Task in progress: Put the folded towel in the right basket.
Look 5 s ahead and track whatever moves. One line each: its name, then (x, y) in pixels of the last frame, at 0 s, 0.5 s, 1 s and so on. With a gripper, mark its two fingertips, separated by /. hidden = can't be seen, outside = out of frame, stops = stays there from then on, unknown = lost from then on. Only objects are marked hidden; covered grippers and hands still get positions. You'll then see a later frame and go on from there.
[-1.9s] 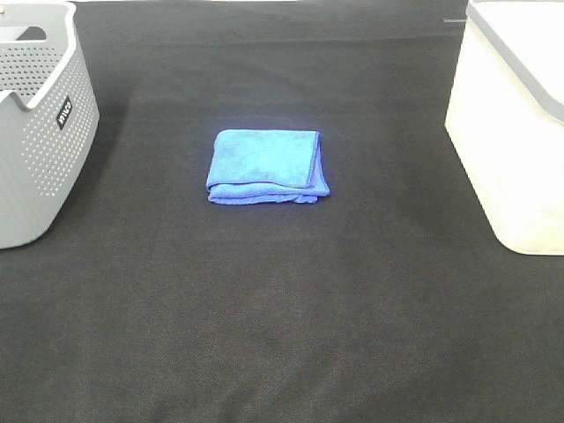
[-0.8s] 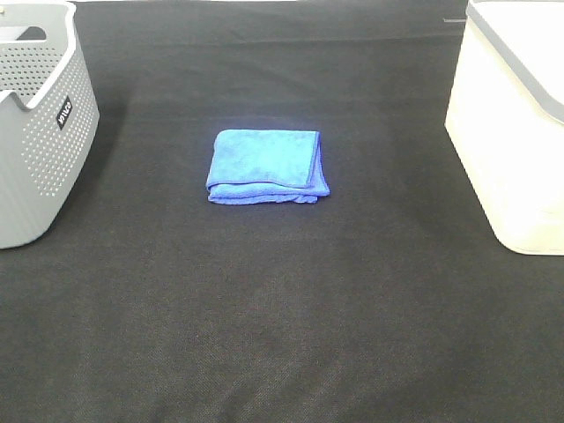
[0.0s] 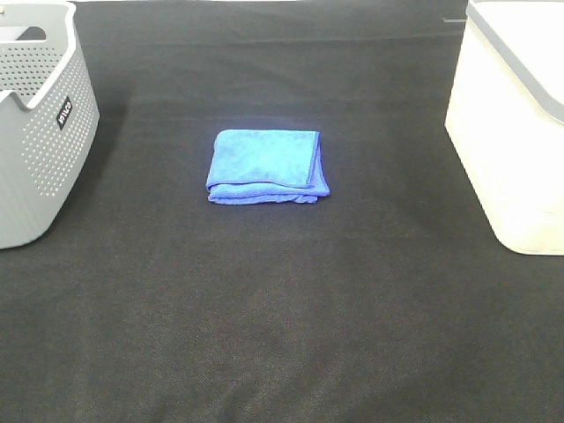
folded blue towel: (267, 167) (267, 167) (267, 167) (267, 167) (267, 167) (267, 167) (267, 167) (267, 167) (267, 167) (267, 167) (249, 167)
black robot gripper: outside outside outside outside outside outside (344, 18)/(421, 51) (302, 105)/(363, 133) (293, 136)/(348, 164) (274, 143)/(326, 171) (254, 149)/(284, 177)

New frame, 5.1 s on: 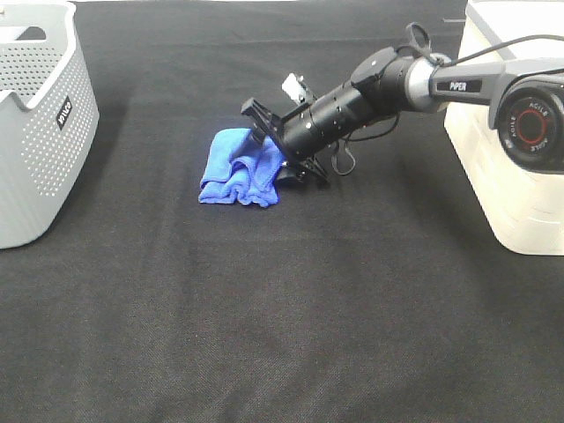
folded blue towel: (242, 167) (240, 168) (273, 102) (375, 27) (530, 16) (544, 52) (558, 87) (560, 92) stops
black robot gripper: (248, 151)/(270, 179) (250, 166)/(260, 175) (278, 93)/(285, 99) (309, 17)/(316, 22) outside outside outside outside outside outside outside

